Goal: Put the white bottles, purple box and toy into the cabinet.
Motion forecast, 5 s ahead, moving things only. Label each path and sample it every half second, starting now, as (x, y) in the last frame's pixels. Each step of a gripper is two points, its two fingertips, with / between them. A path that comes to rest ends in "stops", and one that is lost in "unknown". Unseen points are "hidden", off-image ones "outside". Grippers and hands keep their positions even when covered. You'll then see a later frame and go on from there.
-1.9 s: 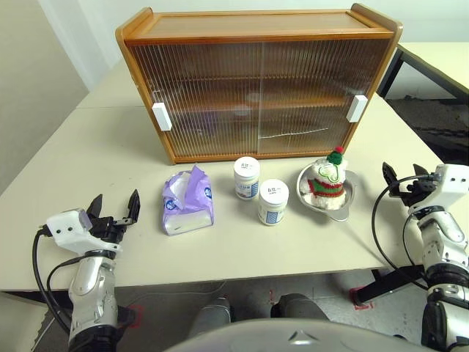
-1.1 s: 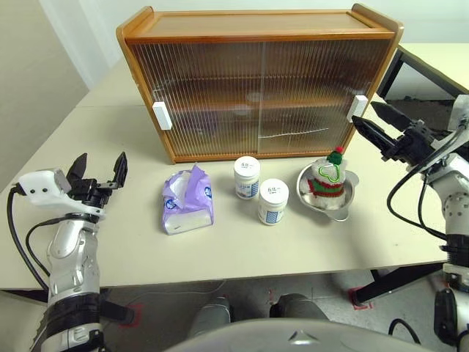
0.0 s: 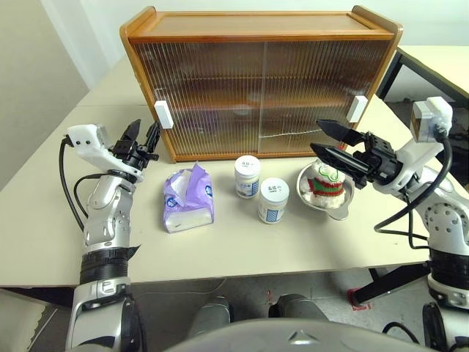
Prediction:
ribbed glass sliding door with white handle: (210, 98) (210, 98) (210, 98) (210, 98) (210, 98) (211, 98) (228, 97) (257, 96) (280, 96) (299, 95) (306, 95)
left gripper: (140, 119)/(157, 122) (150, 115)/(153, 116) (160, 112)/(163, 114) (146, 109)/(149, 110) (150, 117)/(153, 118) (156, 115)/(159, 116) (173, 112)/(176, 114) (202, 110)/(205, 112) (224, 108)/(226, 110) (242, 104)/(245, 106) (239, 100)/(241, 103)

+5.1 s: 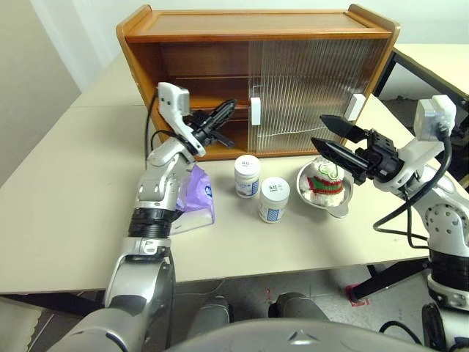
purple tissue pack: (190, 200) (192, 200) (191, 199) (188, 200) (188, 200) (189, 199) (189, 191) (192, 123) (207, 78) (209, 76) (211, 81)
left gripper: (234, 100)/(236, 102) (169, 137)/(191, 150) (157, 171)/(182, 186) (164, 191)/(189, 204) (164, 202)/(184, 211) (166, 211)/(176, 213) (167, 199)/(171, 200) (167, 132)/(172, 135) (184, 84)/(188, 86) (189, 82)/(192, 83) (194, 89)/(203, 91)
right gripper: (311, 139)/(320, 116) (307, 140)/(313, 116) (305, 139)/(310, 117) (304, 139)/(309, 117) (304, 139)/(309, 116) (305, 138)/(311, 115) (305, 138)/(310, 115) (302, 139)/(308, 117) stops

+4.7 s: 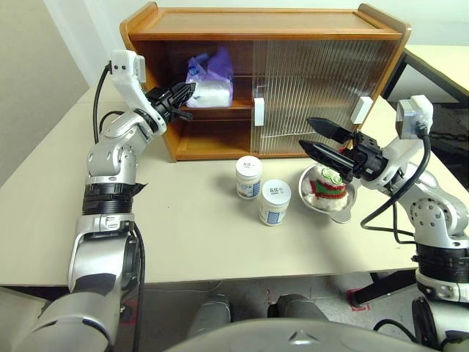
ribbed glass sliding door with white handle: (309, 96) (309, 96) (309, 95) (305, 95) (302, 95) (300, 94) (301, 93) (299, 93) (295, 92) stops
purple tissue pack: (210, 81) (211, 81) (213, 81) (209, 79) (203, 77) (201, 78) (200, 76) (198, 76) (196, 76) stops
white bottle with blue label: (248, 177) (248, 177) (248, 177) (247, 177) (244, 177) (243, 177) (243, 177) (241, 177) (240, 176) (239, 176) (235, 173)
white bottle with blue label: (274, 202) (274, 202) (274, 201) (273, 201) (271, 201) (270, 201) (270, 201) (268, 200) (266, 198) stops
left gripper: (185, 82)/(196, 84) (198, 92)/(206, 94) (211, 102)/(216, 105) (211, 95)/(214, 98) (213, 96)/(216, 99) (213, 118)/(220, 126) (202, 169)/(218, 191) (211, 171)/(226, 193) (220, 172)/(235, 192) (228, 172)/(243, 191) (229, 168)/(244, 187)

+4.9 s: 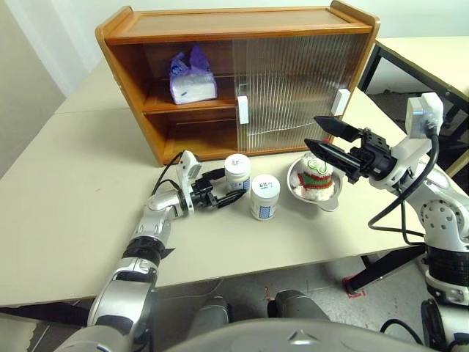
white bottle with blue label: (237, 176) (228, 161) (218, 145) (208, 135) (200, 131) (203, 131) (205, 131) (209, 130) (210, 130) (212, 130) (220, 128)
left gripper: (232, 171)/(246, 191) (221, 158)/(237, 174) (210, 145)/(228, 157) (199, 138)/(219, 146) (191, 137)/(212, 142) (191, 130)/(219, 131) (182, 135)/(209, 139) (186, 135)/(191, 136) (192, 132)/(195, 133) (199, 132)/(203, 133) (206, 133)/(210, 134)

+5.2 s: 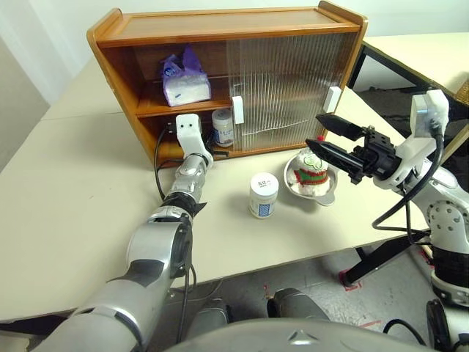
white bottle with blue label: (263, 195) (263, 195) (267, 196) (268, 195) (265, 195) (262, 195) (252, 186) (237, 172) (220, 155) (196, 131) (190, 136)
left gripper: (209, 131)/(213, 133) (192, 135)/(204, 139) (214, 156)/(230, 173) (233, 178)/(244, 206) (247, 187)/(254, 218) (255, 187)/(262, 217) (247, 180)/(257, 206) (230, 168)/(244, 188) (211, 154)/(229, 168) (185, 133)/(209, 136) (180, 137)/(202, 141)

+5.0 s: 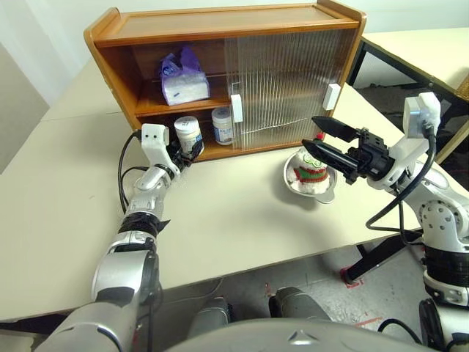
ribbed glass sliding door with white handle: (284, 89) (284, 89) (286, 89) (291, 90) (297, 90) (290, 90) (276, 91) (248, 93) (222, 95) (196, 97) (203, 96)
purple tissue pack: (184, 78) (185, 78) (188, 78) (194, 77) (200, 76) (193, 77) (189, 78) (187, 78) (189, 78) (195, 76) (203, 76)
white bottle with blue label: (224, 126) (224, 126) (225, 125) (230, 125) (235, 125) (229, 125) (226, 126) (224, 126) (227, 126) (232, 125) (239, 125)
white bottle with blue label: (190, 136) (182, 133) (187, 132) (192, 131) (196, 130) (191, 131) (188, 131) (187, 132) (189, 131) (193, 130) (201, 129)
left gripper: (180, 137)/(202, 141) (172, 135)/(194, 137) (174, 131)/(200, 132) (206, 132)/(225, 135) (237, 133)/(249, 139) (261, 114)/(265, 116) (244, 105)/(248, 106) (214, 104)/(218, 105) (185, 106)/(189, 107) (157, 111)/(160, 112) (195, 110)/(208, 112)

